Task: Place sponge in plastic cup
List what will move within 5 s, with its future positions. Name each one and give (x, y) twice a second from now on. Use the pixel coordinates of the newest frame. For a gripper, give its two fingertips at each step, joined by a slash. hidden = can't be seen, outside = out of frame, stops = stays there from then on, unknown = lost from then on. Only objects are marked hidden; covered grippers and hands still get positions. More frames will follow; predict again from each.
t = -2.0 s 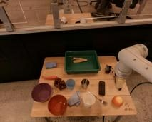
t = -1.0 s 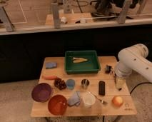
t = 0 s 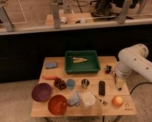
robot's right gripper: (118, 87)/(113, 70) (111, 80)/(103, 64) (95, 73)/(85, 60) (91, 71)/(81, 59) (91, 71)/(82, 59) (83, 65)/(75, 53) (79, 61)/(70, 49) (77, 60)/(68, 48) (76, 61)/(67, 51) (70, 62)/(61, 52) (66, 62)/(56, 53)

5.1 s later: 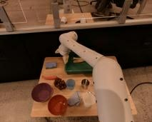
blue sponge: (51, 65) (51, 65) (51, 65) (51, 65) (51, 65) (51, 66) (52, 66) (53, 64) (57, 64) (59, 67) (61, 71)
robot's right gripper: (65, 63)/(55, 53) (61, 64)/(52, 54) (59, 66)/(50, 56) (57, 68)/(49, 58) (57, 70)/(50, 62) (55, 67)/(53, 65) (55, 66)/(54, 64) (56, 62)/(54, 59) (62, 62)/(60, 59) (65, 67)/(63, 65) (66, 69)/(63, 67)

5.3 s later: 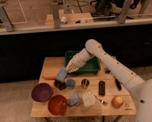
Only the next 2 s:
blue sponge: (62, 74) (67, 81) (68, 83) (70, 83) (71, 80)
robot's right gripper: (68, 72)/(65, 70) (74, 79)/(71, 78) (75, 81)/(71, 79) (80, 82)/(68, 75) (81, 81)/(68, 73)

